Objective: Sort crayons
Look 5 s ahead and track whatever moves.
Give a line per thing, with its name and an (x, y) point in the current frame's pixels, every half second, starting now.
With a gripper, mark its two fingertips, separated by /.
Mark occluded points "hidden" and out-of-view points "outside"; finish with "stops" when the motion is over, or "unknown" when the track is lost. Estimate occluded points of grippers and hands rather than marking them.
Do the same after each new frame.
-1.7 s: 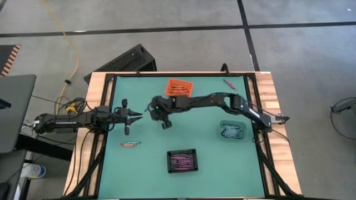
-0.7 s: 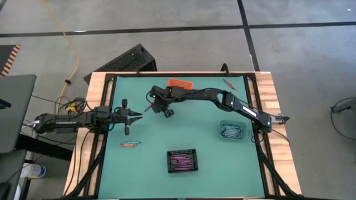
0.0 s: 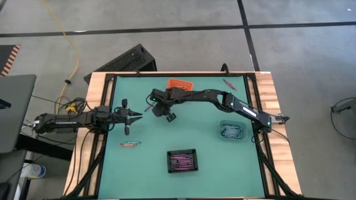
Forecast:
robot's right gripper: (160, 114)/(159, 112) (165, 118)/(164, 117) (167, 123)/(166, 121) (167, 124)/(167, 123) (173, 123)/(173, 123) (205, 128)/(205, 128) (227, 130)/(227, 129) (230, 132)/(230, 130) (225, 122)/(225, 120) (227, 88)/(228, 86) (223, 83)/(224, 82)

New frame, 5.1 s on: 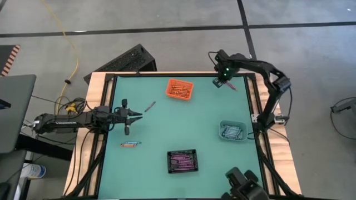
purple crayon: (228, 83) (228, 83) (228, 83) (228, 84) (222, 87) (217, 91) hidden hidden hidden (180, 161) (181, 161)
robot's right gripper: (221, 83)/(223, 81) (224, 84)/(227, 81) (224, 83)/(227, 81) (224, 87)/(226, 84) (222, 84)/(222, 84) (204, 94)/(204, 94) (188, 148)/(188, 147) (184, 170)/(184, 170) (179, 159)/(179, 159) (176, 159)/(175, 155) (172, 152)/(171, 148)

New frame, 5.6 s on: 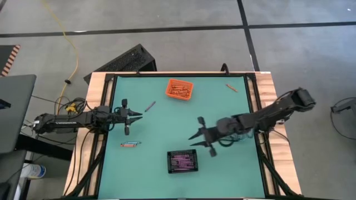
purple crayon: (150, 106) (150, 106) (150, 106) (150, 106) (150, 106) (150, 106) (150, 106) (151, 107) (159, 113) (173, 139) (185, 160)
robot's left gripper: (142, 115)/(143, 117) (143, 117)/(143, 119) (142, 111)/(142, 112) (144, 106)/(144, 106) (144, 101)/(148, 104) (150, 102)/(154, 106) (150, 104)/(154, 108) (152, 107)/(152, 107) (165, 117)/(165, 117) (175, 149)/(174, 149) (185, 159)/(185, 159)
robot's right gripper: (190, 144)/(188, 139) (191, 133)/(190, 128) (191, 135)/(190, 130) (190, 143)/(189, 138) (188, 138)/(187, 133) stops

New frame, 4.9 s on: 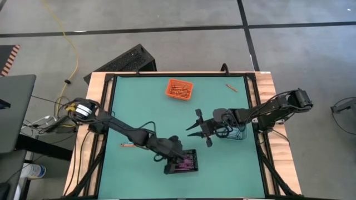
orange crayon: (128, 146) (128, 146) hidden hidden hidden hidden (142, 173) (151, 188) stops
blue crayon: (128, 144) (128, 144) hidden hidden hidden hidden (139, 165) (145, 176) (147, 179) (148, 183) (148, 182)
blue crayon: (133, 142) (133, 142) hidden hidden hidden hidden hidden hidden hidden (186, 127) (205, 126)
robot's left gripper: (184, 161)/(184, 161) (184, 156)/(184, 160) (165, 140)/(165, 145) (140, 137)/(141, 141) (138, 140)/(140, 144) (138, 141)/(138, 141) (145, 131)/(145, 131) (152, 127)/(152, 128) (149, 144)/(149, 145) (183, 132)/(183, 133) (213, 122)/(213, 122)
robot's right gripper: (188, 135)/(186, 130) (188, 135)/(186, 131) (188, 135)/(187, 131) (188, 135)/(187, 131) (188, 135)/(187, 131) (188, 135)/(187, 131) (190, 140)/(188, 135) (184, 175)/(180, 172) (183, 174)/(179, 170) (202, 146)/(199, 141) (215, 119)/(214, 112)

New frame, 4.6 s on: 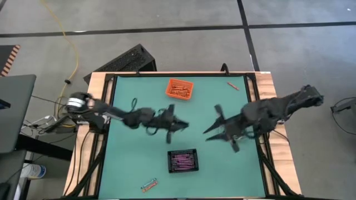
blue crayon: (186, 127) (210, 126) (233, 124) (232, 131) (232, 131) (232, 131) (232, 131) (232, 131) (232, 131) hidden hidden
robot's left gripper: (188, 125)/(188, 126) (219, 122)/(219, 122) (235, 121)/(235, 122) (233, 123)/(233, 127) (200, 122)/(200, 126) (163, 128)/(162, 133) (149, 172)/(149, 177) (151, 176)/(151, 181) (150, 178)/(150, 183) (150, 180)/(151, 185) (150, 177)/(151, 182)
robot's right gripper: (206, 140)/(203, 134) (214, 117)/(213, 111) (212, 117)/(210, 111) (212, 117)/(210, 111) (214, 125)/(213, 120) (217, 136)/(215, 130) (214, 140)/(211, 135) (214, 140)/(211, 134) (214, 139)/(211, 133) (218, 147)/(215, 141) (220, 150)/(217, 144)

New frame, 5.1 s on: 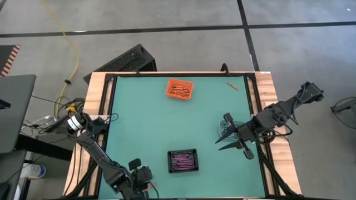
blue crayon: hidden hidden hidden (147, 181) (147, 181) (148, 180) hidden (194, 139) (212, 127) (219, 129) (227, 130)
robot's left gripper: (150, 177)/(151, 182) (152, 177)/(153, 181) (150, 177)/(151, 182) (149, 178)/(150, 182) (146, 175)/(147, 179) (145, 174)/(145, 175) (154, 167)/(154, 167) (176, 147)/(176, 147) (211, 128)/(211, 129) (233, 129)/(233, 129) (228, 128)/(228, 133)
robot's right gripper: (220, 150)/(216, 144) (219, 149)/(216, 143) (219, 149)/(216, 143) (219, 149)/(216, 143) (219, 149)/(216, 143) (219, 149)/(216, 143) (219, 149)/(216, 143) (219, 147)/(216, 142) (224, 143)/(222, 138) (229, 140)/(226, 135) (227, 142)/(224, 136)

